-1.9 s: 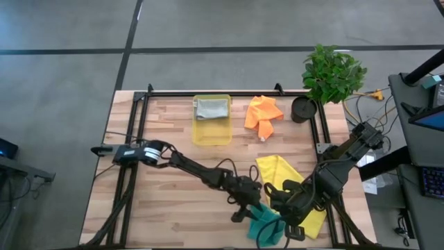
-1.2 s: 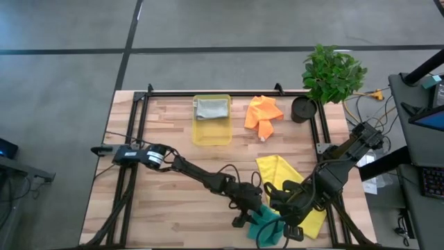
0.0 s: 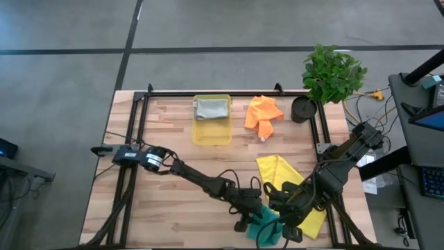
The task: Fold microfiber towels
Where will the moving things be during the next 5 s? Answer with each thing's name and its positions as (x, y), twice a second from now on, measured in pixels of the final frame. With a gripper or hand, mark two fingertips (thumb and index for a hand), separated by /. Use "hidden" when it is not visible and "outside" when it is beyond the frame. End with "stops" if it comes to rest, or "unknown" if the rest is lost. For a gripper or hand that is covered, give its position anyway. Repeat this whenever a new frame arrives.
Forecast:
teal microfiber towel: (266, 225) (265, 227) (260, 222) (243, 199) (225, 226) (219, 225) (218, 210) (217, 195) (217, 188) stops
robot's left gripper: (262, 220)/(260, 226) (262, 227)/(260, 231) (247, 213)/(247, 213) (209, 179)/(209, 179) (186, 221)/(186, 221) (189, 197)/(189, 197) (198, 179)/(198, 179) (197, 162)/(197, 162) (197, 153)/(198, 156) (186, 159)/(187, 165) (170, 200)/(168, 205)
robot's right gripper: (279, 222)/(279, 222) (280, 223)/(280, 223) (277, 216)/(277, 216) (272, 207)/(272, 207) (267, 242)/(267, 242) (253, 212)/(253, 212) (245, 182)/(245, 182) (243, 164)/(243, 164) (243, 156)/(243, 155) (241, 165)/(243, 159) (247, 212)/(248, 205)

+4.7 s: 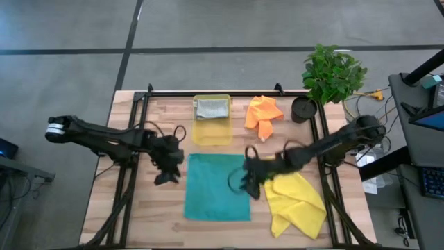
teal microfiber towel: (217, 187) (217, 187) (217, 187) (217, 187) (217, 188) (216, 191) (217, 195) (218, 200) (216, 194) (218, 190) (217, 188)
robot's left gripper: (180, 178)/(178, 183) (171, 211)/(170, 217) (179, 217)/(177, 224) (188, 211)/(186, 218) (189, 216)/(188, 220) (189, 217)/(188, 218) (188, 217)/(188, 217) (179, 229)/(179, 229) (183, 204)/(183, 204) (188, 186)/(188, 186) (189, 180)/(189, 180)
robot's right gripper: (239, 187)/(241, 181) (252, 222)/(253, 215) (246, 223)/(246, 215) (246, 226)/(246, 218) (252, 223)/(250, 215) (249, 224)/(246, 217) (249, 224)/(249, 223) (251, 233)/(251, 233) (246, 214)/(246, 214) (251, 193)/(251, 193) (247, 183)/(247, 183)

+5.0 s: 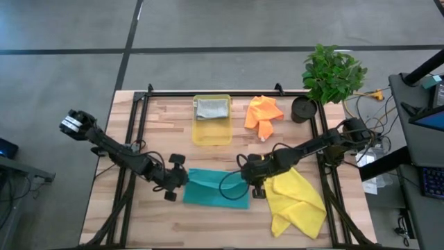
teal microfiber towel: (217, 188) (217, 187) (218, 186) (218, 186) (219, 187) (221, 190) (229, 199) (230, 197) (230, 197) (230, 197) (227, 194)
robot's left gripper: (189, 180)/(189, 180) (190, 173)/(190, 173) (191, 165)/(191, 172) (193, 175)/(193, 175) (193, 189)/(193, 189) (196, 199)/(196, 199) (217, 223)/(217, 223) (230, 221)/(230, 221) (231, 193)/(231, 193) (237, 171)/(237, 171) (222, 166)/(222, 166)
robot's right gripper: (247, 183)/(247, 183) (249, 178)/(249, 177) (244, 176)/(245, 171) (239, 188)/(239, 187) (232, 197)/(232, 197) (237, 187)/(237, 187) (236, 181)/(236, 181) (231, 176)/(231, 176) (243, 192)/(243, 192) (254, 211)/(254, 211) (247, 200)/(247, 200)

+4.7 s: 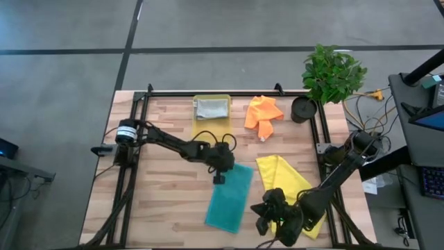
teal microfiber towel: (230, 197) (225, 192) stops
robot's left gripper: (232, 167)/(232, 167) (221, 163)/(221, 163) (214, 162)/(214, 162) (185, 208)/(185, 208) (205, 222)/(198, 232) (212, 218)/(204, 227) (209, 216)/(202, 224) (208, 219)/(205, 221) (208, 216)/(206, 218) (209, 214)/(207, 216) (211, 220)/(208, 222)
robot's right gripper: (251, 207)/(251, 207) (244, 194)/(244, 194) (238, 188)/(238, 188) (239, 203)/(239, 203) (244, 212)/(244, 212) (251, 224)/(251, 224) stops

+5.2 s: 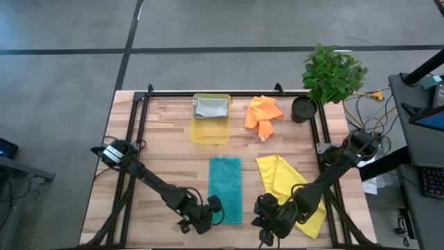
teal microfiber towel: (225, 190) (224, 191) (225, 190) (225, 190) (225, 190) (226, 191) (228, 192) (230, 196) (231, 200) (231, 198) (231, 196)
robot's left gripper: (211, 220)/(208, 222) (205, 221)/(205, 221) (208, 219)/(208, 219) (213, 221)/(213, 221) (214, 221)/(214, 221) (215, 220)/(215, 220) (215, 220)/(215, 220) (213, 222)/(213, 222) (210, 226)/(210, 226) (209, 221)/(209, 221) (212, 210)/(212, 210)
robot's right gripper: (252, 224)/(252, 223) (252, 223)/(252, 223) (245, 222)/(245, 221) (244, 228)/(242, 218) (242, 225)/(239, 216) (246, 224)/(242, 216) (245, 223)/(242, 218) (242, 224)/(242, 224) (245, 233)/(245, 233) (244, 230)/(244, 230) (247, 217)/(247, 217)

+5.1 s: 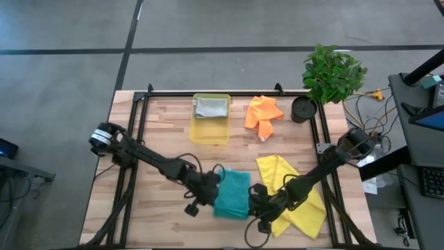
teal microfiber towel: (232, 195) (231, 191) (231, 189) (230, 183) (228, 177) (227, 170) (227, 167) stops
human hand: outside outside outside outside outside outside outside (1, 70)/(9, 70) (22, 58)/(29, 58) (55, 39)/(63, 38) (89, 19)/(96, 18)
robot's left gripper: (213, 205)/(213, 205) (216, 188)/(216, 188) (217, 178)/(217, 178) (220, 171)/(220, 171) (218, 164)/(218, 164) (213, 157)/(213, 157) (214, 147)/(214, 150) (216, 172)/(216, 172) (215, 185)/(215, 185) (215, 184)/(215, 184) (216, 180)/(216, 180)
robot's right gripper: (248, 215)/(248, 215) (246, 202)/(246, 202) (247, 193)/(247, 193) (247, 183)/(247, 183) (246, 174)/(246, 174) (243, 163)/(244, 163) (236, 161)/(239, 158) (232, 166)/(234, 164) (235, 157)/(235, 157) (234, 154)/(234, 154) (239, 189)/(238, 184)

